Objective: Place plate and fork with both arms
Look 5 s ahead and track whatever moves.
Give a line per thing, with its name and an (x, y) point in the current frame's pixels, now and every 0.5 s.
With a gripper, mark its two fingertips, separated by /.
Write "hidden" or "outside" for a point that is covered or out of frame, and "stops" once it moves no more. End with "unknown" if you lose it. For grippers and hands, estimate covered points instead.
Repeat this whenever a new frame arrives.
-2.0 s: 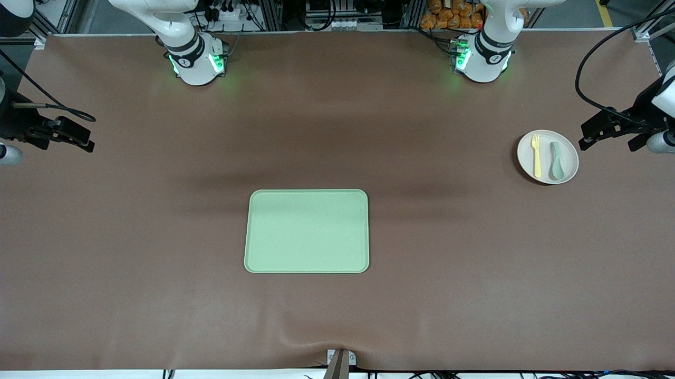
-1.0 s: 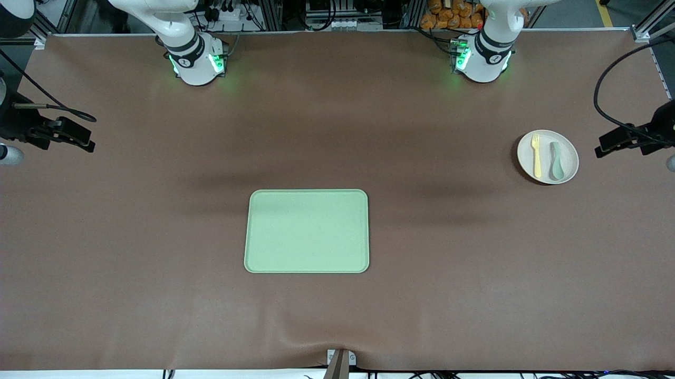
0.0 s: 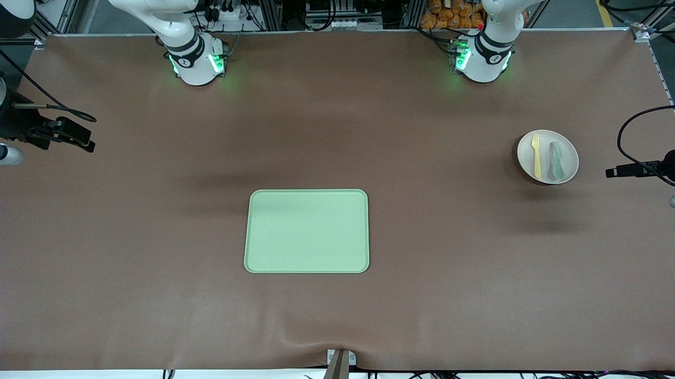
round beige plate: (547, 157) (547, 157) (547, 157) (547, 157) (547, 157) (547, 157) (547, 157) (546, 160) (543, 164) (536, 172) (509, 193)
yellow fork: (537, 156) (537, 156) (537, 156) (537, 156) (537, 156) (537, 156) (537, 156) (535, 159) (532, 163) (524, 171) (498, 191)
pale green spoon: (557, 160) (557, 160) (557, 160) (557, 160) (557, 160) (557, 160) (557, 160) (555, 163) (552, 168) (546, 177) (520, 197)
robot's left gripper: (608, 174)/(635, 173) (592, 175)/(616, 175) (581, 168)/(604, 167) (578, 163)/(596, 162) (572, 161)/(587, 161) (571, 160)/(580, 160) (571, 159)/(576, 159) (573, 159)/(574, 159) (571, 162)/(572, 162) (564, 172)/(565, 172) (542, 194)/(543, 194)

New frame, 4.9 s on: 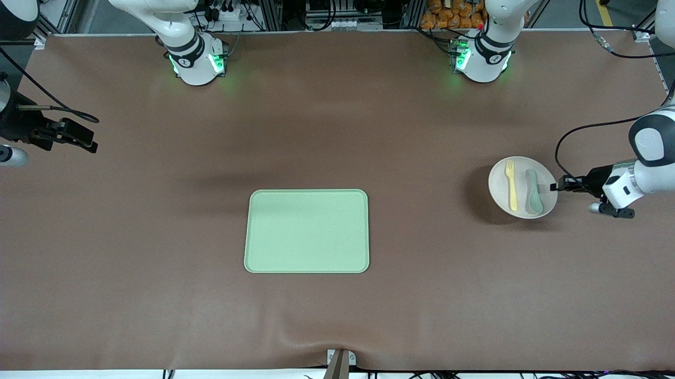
round beige plate: (523, 187) (470, 210) (430, 219) (391, 228) (360, 233) (341, 233) (321, 234) (311, 234) stops
yellow fork: (512, 185) (461, 208) (421, 218) (382, 227) (352, 233) (333, 233) (313, 233) (304, 233) stops
pale green spoon: (534, 192) (483, 212) (443, 221) (403, 229) (373, 234) (353, 233) (332, 233) (323, 233) stops
robot's left gripper: (552, 188)/(553, 188) (502, 207)/(503, 207) (461, 217)/(462, 217) (415, 220)/(417, 220) (382, 225)/(383, 224) (351, 226)/(352, 226) (336, 222)/(337, 221) (330, 222)/(343, 221) (332, 236)/(359, 233) (388, 256)/(418, 250) (448, 262)/(482, 259)
robot's right gripper: (53, 147)/(95, 149) (53, 147)/(95, 149) (53, 147)/(95, 149) (54, 147)/(95, 149) (54, 148)/(96, 149) (68, 150)/(109, 150) (77, 154)/(118, 153) (92, 157)/(133, 155) (145, 183)/(183, 176) (204, 205)/(239, 194) (247, 226)/(278, 213)

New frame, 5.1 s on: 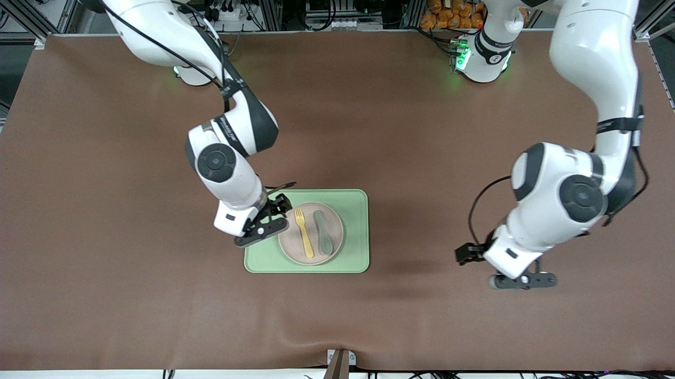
robot's left gripper: (463, 261)/(497, 260) (512, 229)/(551, 231) (519, 182)/(562, 184) (540, 145)/(584, 143) (544, 156)/(588, 155) (549, 158)/(593, 157) (562, 160)/(605, 157) (564, 160)/(608, 157) stops
robot's right gripper: (254, 228)/(284, 216) (263, 238)/(291, 222) (274, 235)/(301, 221) (286, 235)/(305, 225) (289, 235)/(307, 226) (291, 232)/(309, 224) (292, 232)/(309, 224) (292, 232)/(309, 224) (292, 231)/(308, 224) (299, 229)/(303, 227) (299, 230)/(303, 228)

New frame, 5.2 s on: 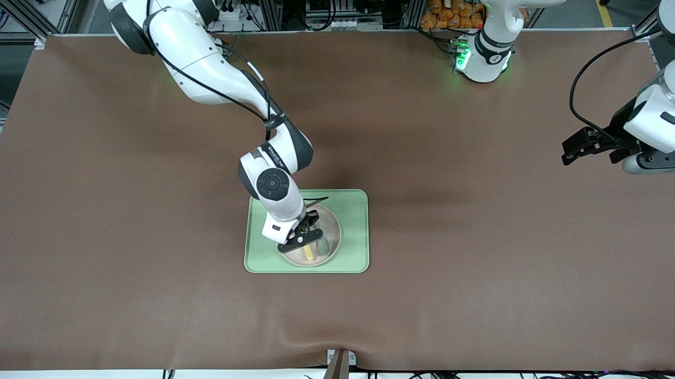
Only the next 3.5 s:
yellow fork: (305, 236) (280, 239) (259, 241) stops
robot's right gripper: (299, 231)/(303, 230) (294, 232)/(298, 231) (253, 236)/(257, 235) (261, 229)/(261, 229) (264, 228)/(264, 228) (261, 231)/(263, 230) (216, 241)/(235, 241) (112, 216)/(148, 214)

